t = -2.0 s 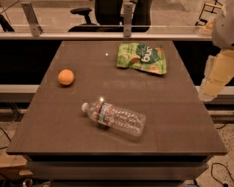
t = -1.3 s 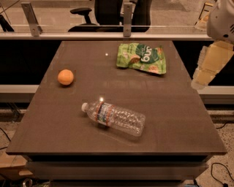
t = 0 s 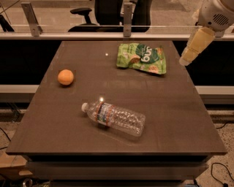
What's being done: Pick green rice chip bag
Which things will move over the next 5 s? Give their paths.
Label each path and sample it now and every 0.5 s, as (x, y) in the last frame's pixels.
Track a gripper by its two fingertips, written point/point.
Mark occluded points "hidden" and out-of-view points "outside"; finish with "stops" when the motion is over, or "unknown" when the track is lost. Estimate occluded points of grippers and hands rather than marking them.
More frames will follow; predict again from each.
robot gripper: (183, 63)/(194, 17) (183, 62)/(193, 16) (178, 62)/(187, 18) (172, 63)/(181, 21) (166, 66)/(175, 26) (159, 68)/(170, 32) (155, 69)/(165, 35) (151, 69)/(160, 37) (149, 68)/(156, 37) (149, 68)/(156, 38) (151, 70)/(156, 42)

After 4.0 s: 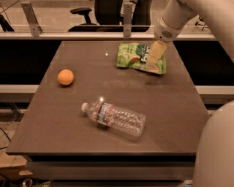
robot gripper: (149, 68)/(156, 37) (149, 68)/(156, 38) (151, 70)/(156, 42) (150, 70)/(155, 44) (149, 69)/(153, 46) (147, 66)/(151, 49) (147, 66)/(149, 51) (147, 65)/(148, 53) (147, 62)/(148, 52) (147, 61)/(148, 51) (148, 60)/(149, 50)

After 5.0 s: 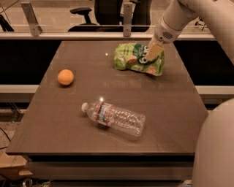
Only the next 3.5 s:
green rice chip bag: (139, 59) (142, 56) (145, 50) (148, 43) (151, 36) (155, 25) (158, 16) (159, 11)
robot gripper: (148, 60)/(149, 50) (150, 56)/(151, 46) (152, 49)/(153, 39) (155, 41)/(156, 31) (158, 32)/(159, 22) (161, 19)/(163, 9) (165, 8)/(166, 3) (167, 1)/(168, 0)

